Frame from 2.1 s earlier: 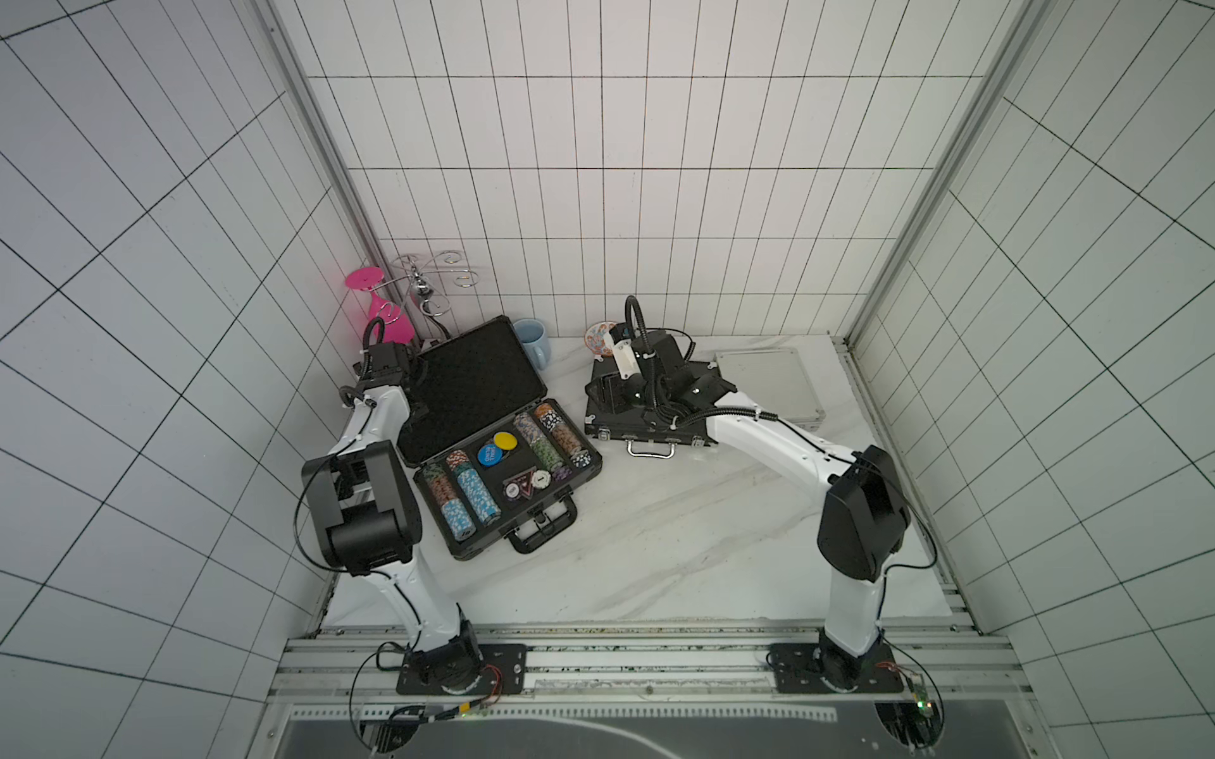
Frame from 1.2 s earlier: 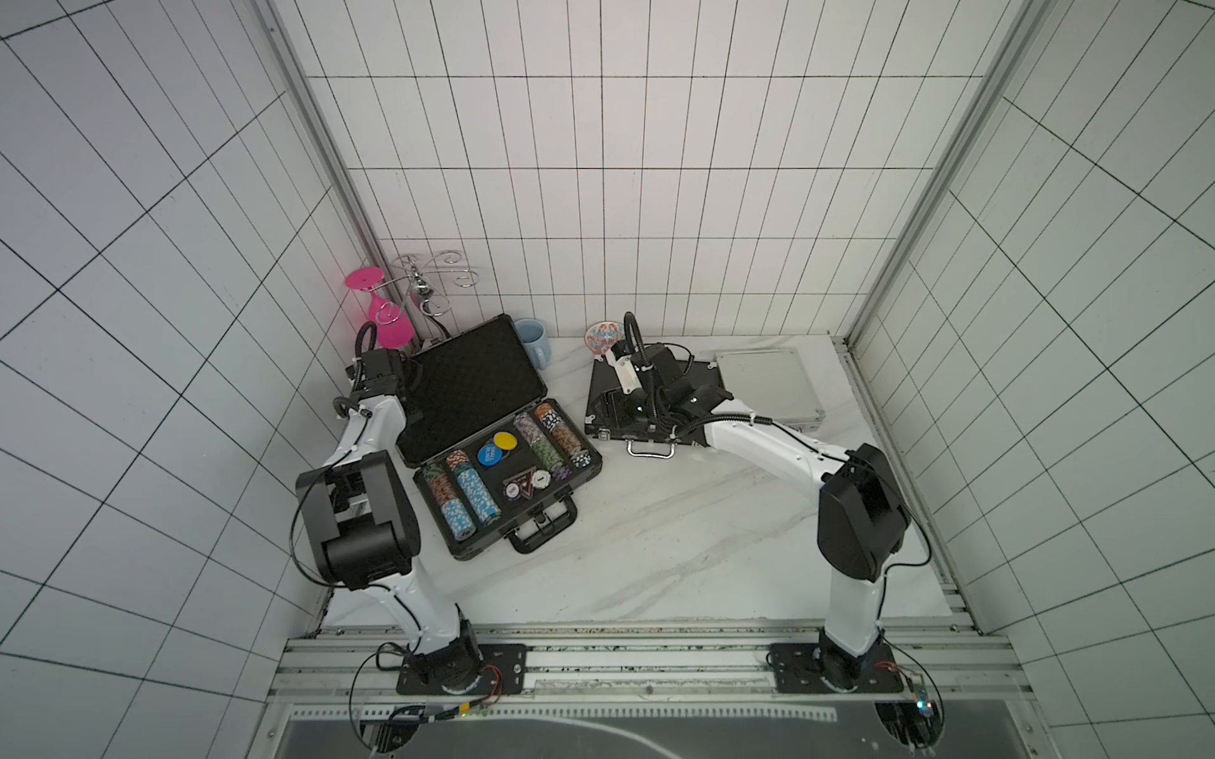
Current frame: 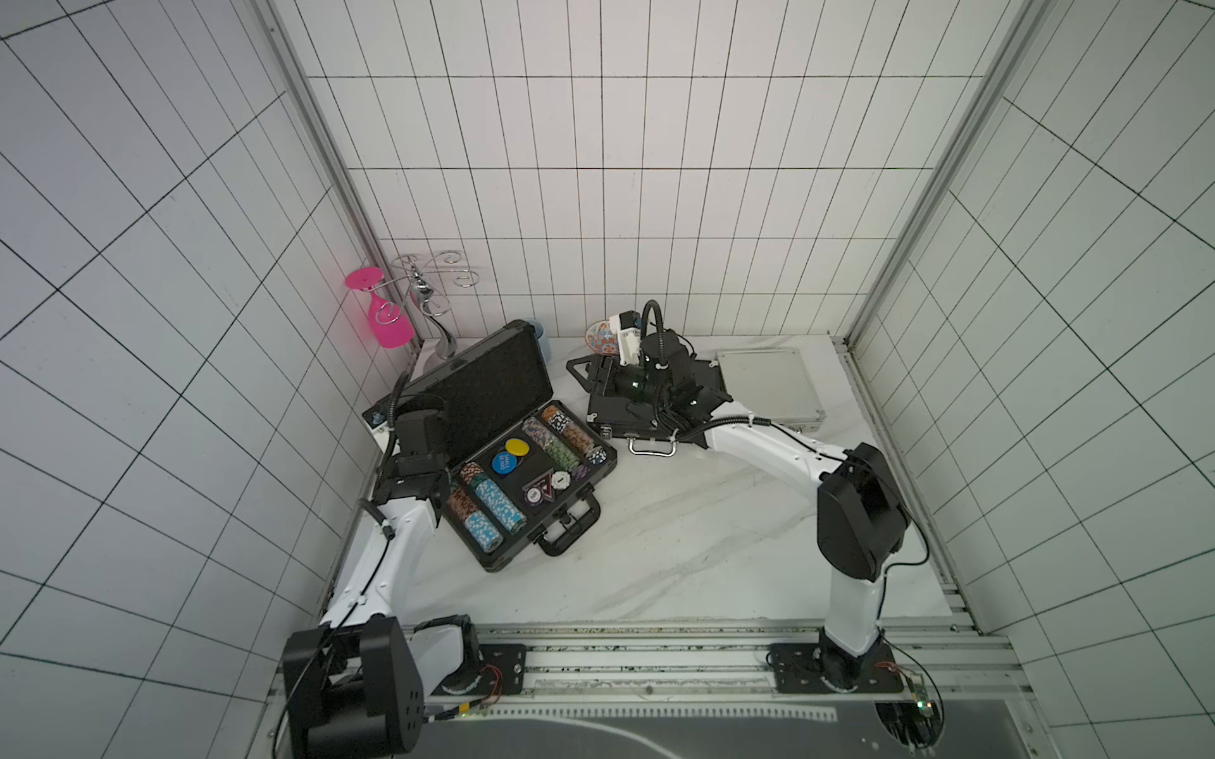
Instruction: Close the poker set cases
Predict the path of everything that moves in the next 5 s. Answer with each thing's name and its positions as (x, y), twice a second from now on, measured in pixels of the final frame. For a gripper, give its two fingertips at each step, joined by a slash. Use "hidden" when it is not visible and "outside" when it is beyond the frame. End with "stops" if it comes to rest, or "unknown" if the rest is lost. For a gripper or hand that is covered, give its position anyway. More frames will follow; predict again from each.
large dark grey poker case: (505, 446) (505, 446) (503, 448) (505, 452) (505, 452) (505, 452) (508, 454) (520, 457) (532, 459) (540, 463) (544, 471)
robot's left gripper: (401, 452)/(402, 451) (403, 454)/(404, 453) (407, 460)/(408, 459) (410, 463)/(411, 463) (411, 463)/(412, 462) (411, 463)/(412, 462) (408, 460)/(440, 439) (432, 475)/(462, 458) (476, 489)/(507, 477) (524, 490)/(537, 484) (521, 439)/(534, 431)
robot's right gripper: (568, 363)/(586, 365) (549, 366)/(561, 373) (518, 379)/(527, 383) (512, 355)/(518, 360) (515, 344)/(520, 351) (519, 339)/(519, 341) (528, 350)/(529, 351) (544, 360)/(544, 361) (559, 368)/(560, 369) (570, 381)/(571, 382) (584, 402)/(586, 405)

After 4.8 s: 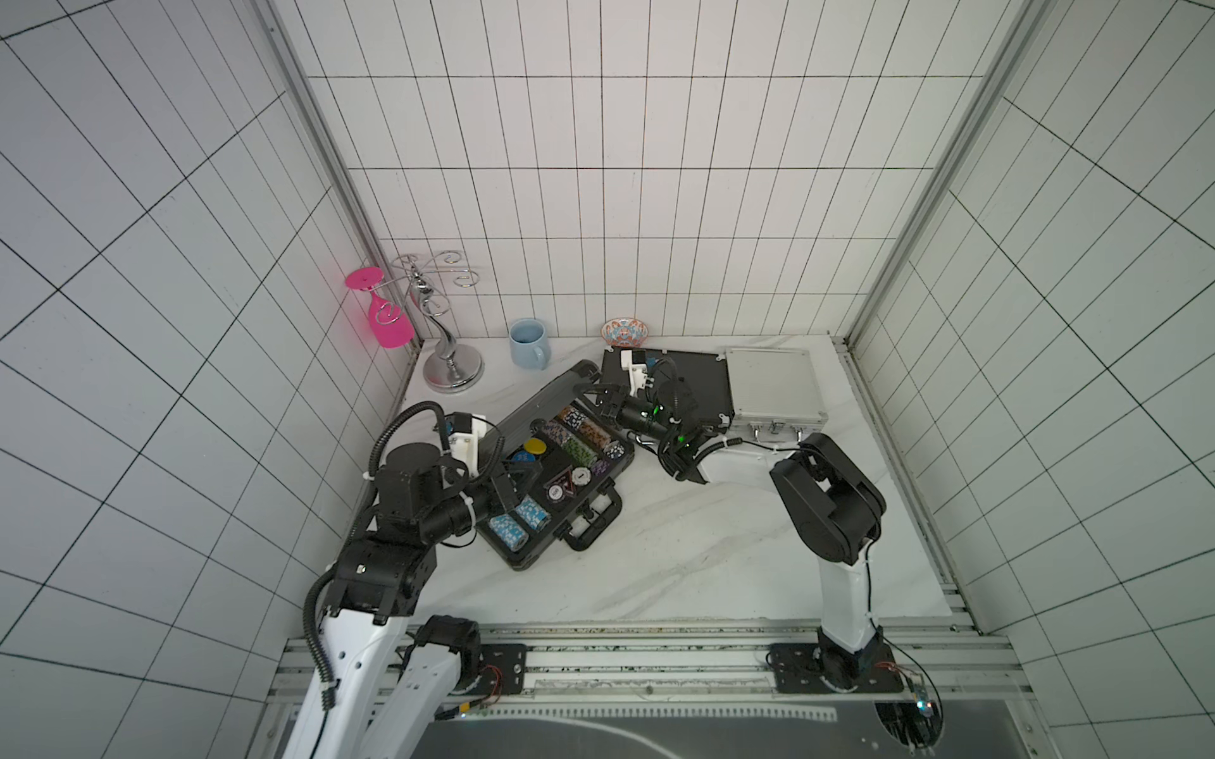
large dark grey poker case: (543, 467) (547, 476) (547, 480) (547, 480) (547, 480) (547, 480) (541, 479) (528, 477) stops
robot's left gripper: (532, 466)/(539, 462) (515, 416)/(530, 405) (537, 435)/(555, 429) (530, 452)/(548, 449) (506, 440)/(523, 435) (507, 441)/(524, 435) (506, 442)/(523, 437) (497, 446)/(516, 441) (508, 442)/(526, 438) (519, 453)/(534, 450) (518, 454)/(533, 451)
robot's right gripper: (576, 390)/(577, 391) (596, 433)/(605, 438) (629, 458)/(648, 460) (644, 461)/(666, 461) (618, 454)/(637, 450) (608, 482)/(626, 475) (599, 500)/(612, 495) (587, 502)/(596, 499) (573, 505)/(581, 501) (582, 489)/(597, 482) (572, 462)/(588, 453)

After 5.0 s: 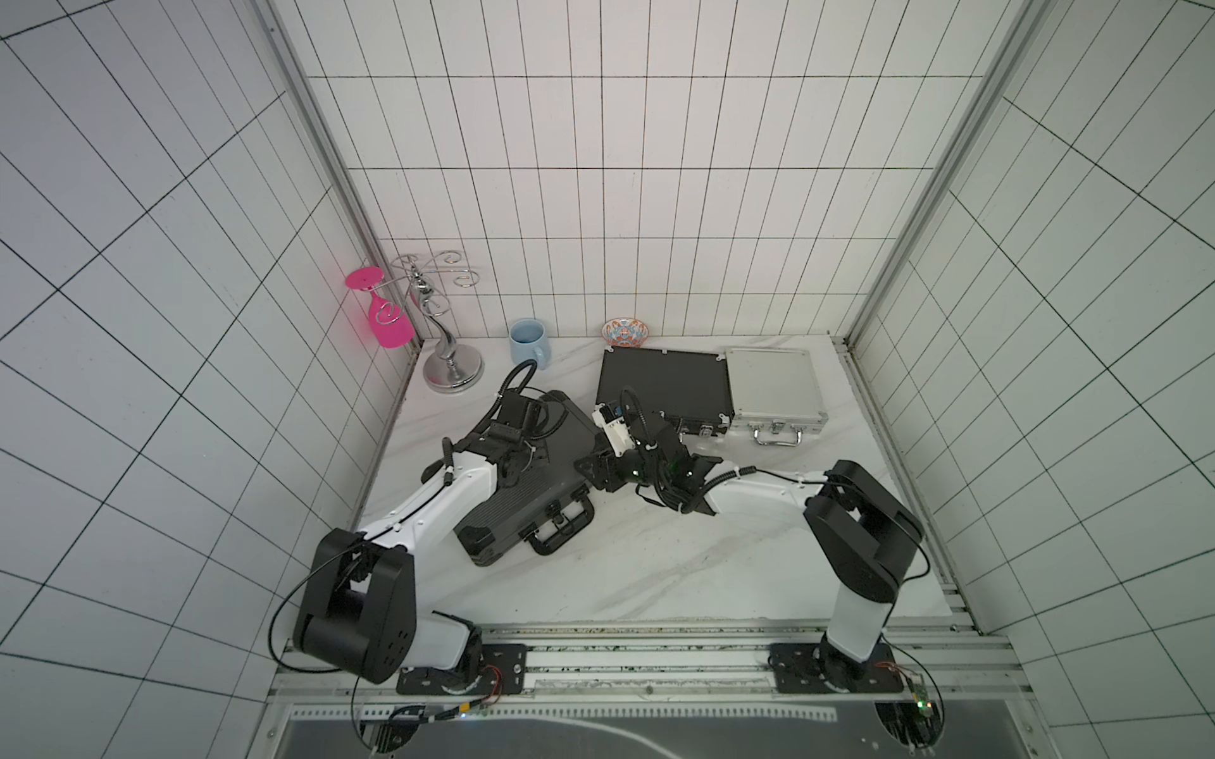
robot's left gripper: (518, 454)/(533, 451) (515, 457)/(535, 453) (521, 460)/(527, 460) (521, 462)/(527, 461) (527, 463)/(533, 462) (528, 486)/(534, 486) stops
robot's right gripper: (574, 464)/(590, 456) (567, 454)/(581, 446) (573, 457)/(587, 449) (588, 517)/(599, 511) (582, 521)/(592, 514) (582, 522)/(592, 516) (582, 537)/(592, 531) (573, 535)/(586, 527) (568, 536)/(581, 529) (556, 536)/(568, 530) (547, 533)/(559, 527)

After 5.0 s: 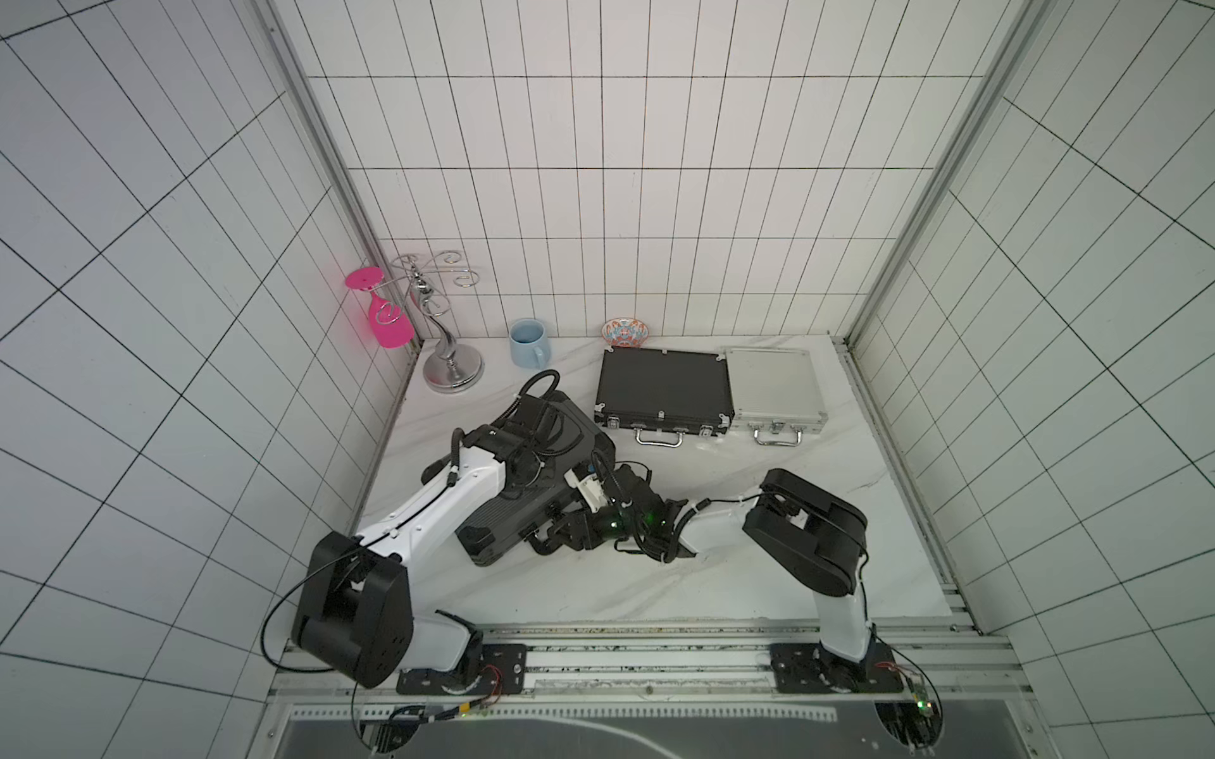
robot's right gripper: (547, 533)/(559, 527) (538, 520)/(551, 515) (538, 514)/(551, 509) (541, 507)/(554, 503) (548, 478)/(560, 475) (575, 502)/(586, 497) (590, 509)/(608, 501) (580, 520)/(595, 513) (574, 509)/(585, 504) (566, 506)/(575, 498) (572, 524)/(578, 519)

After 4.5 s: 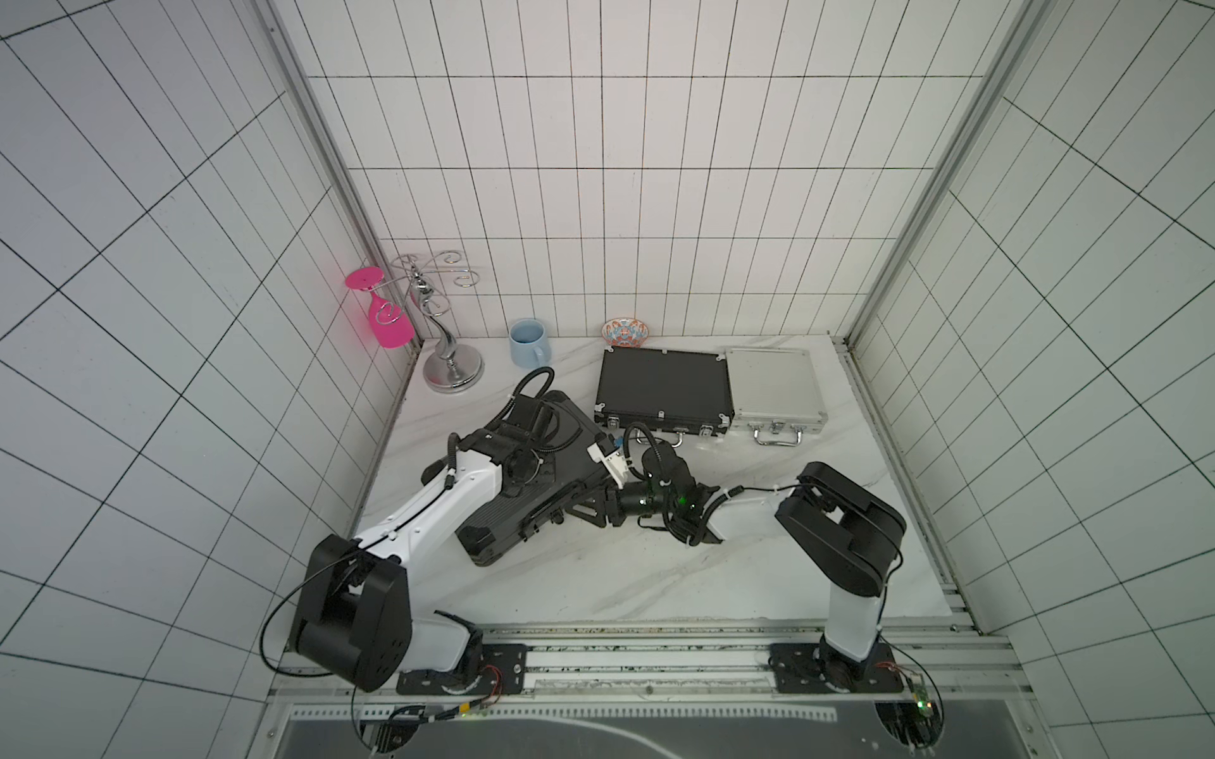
robot's right gripper: (566, 506)/(575, 498) (572, 524)/(578, 519) (559, 519)/(563, 517) (554, 520)/(557, 518) (554, 519)/(556, 518) (555, 518)/(556, 518) (558, 517)/(559, 517) (571, 508)/(572, 507) (576, 514)/(585, 510) (562, 526)/(570, 522) (564, 520)/(570, 518)

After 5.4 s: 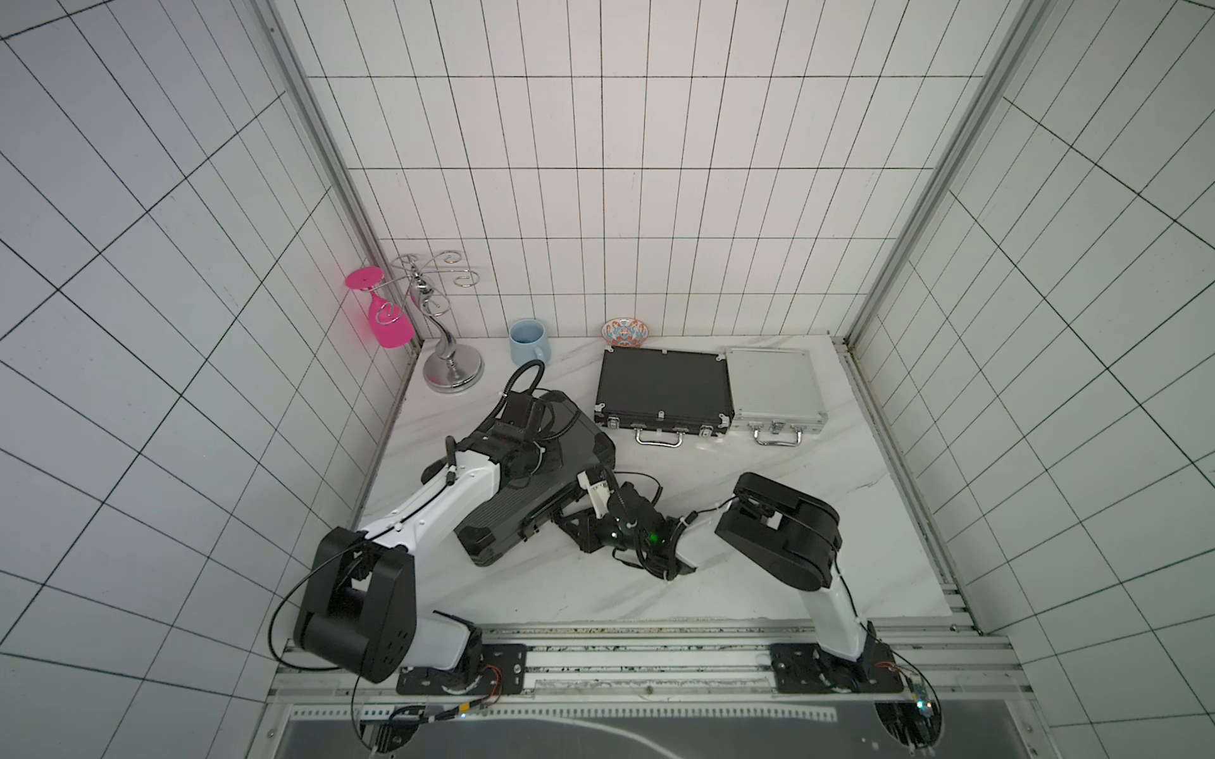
large dark grey poker case: (520, 476) (518, 474) (511, 467) (511, 467) (508, 462) stops
robot's right gripper: (561, 520)/(566, 518) (561, 517)/(562, 517) (556, 507)/(556, 507) (555, 505)/(556, 505) (548, 500)/(549, 500) (576, 479)/(576, 479) (563, 486)/(566, 485) (549, 496)/(550, 495) (542, 500)/(542, 499) (535, 499)/(536, 498) (544, 496)/(545, 495)

